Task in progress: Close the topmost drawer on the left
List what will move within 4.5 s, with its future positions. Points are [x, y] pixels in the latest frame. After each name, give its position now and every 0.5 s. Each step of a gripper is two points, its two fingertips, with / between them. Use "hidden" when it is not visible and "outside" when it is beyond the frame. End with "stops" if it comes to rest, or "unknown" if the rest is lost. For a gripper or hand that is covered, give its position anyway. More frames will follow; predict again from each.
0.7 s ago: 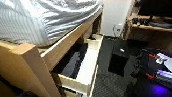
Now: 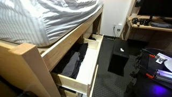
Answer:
black robot gripper: outside outside [119, 30]/[126, 27] [116, 39]/[124, 37] [112, 50]/[121, 48] [110, 52]/[120, 53] [113, 56]/[123, 57] [107, 51]/[116, 55] [101, 49]/[109, 53] [96, 51]/[103, 55]

